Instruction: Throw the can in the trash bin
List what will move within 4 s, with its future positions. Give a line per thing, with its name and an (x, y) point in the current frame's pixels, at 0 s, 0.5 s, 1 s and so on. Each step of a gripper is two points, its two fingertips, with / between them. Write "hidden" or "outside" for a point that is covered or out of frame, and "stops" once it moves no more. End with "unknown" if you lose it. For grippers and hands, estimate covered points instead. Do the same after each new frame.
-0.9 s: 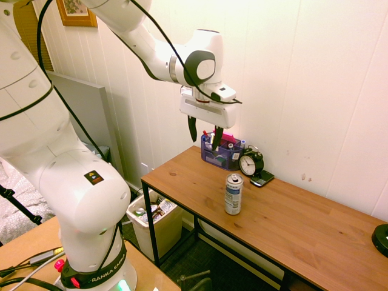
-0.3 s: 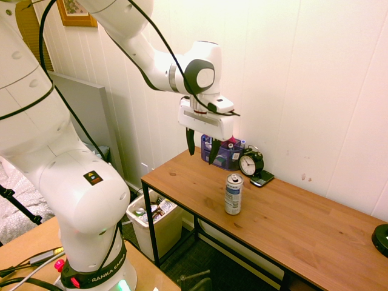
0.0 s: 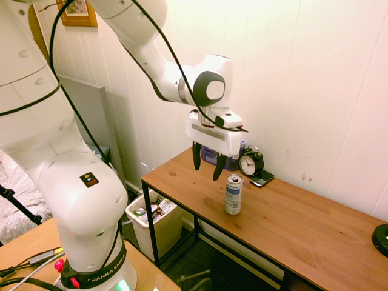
silver and blue can: (233, 195) (233, 195) (236, 193) (236, 193) (235, 189) (233, 184) (170, 116) (136, 105) (143, 131)
gripper: (217, 180)/(200, 170) (231, 193)/(216, 183) (240, 194)/(226, 185) (243, 197)/(229, 188) (239, 197)/(229, 190) (236, 192)/(230, 188) (187, 112)/(180, 110) (137, 106)/(131, 105) (142, 107)/(136, 105)

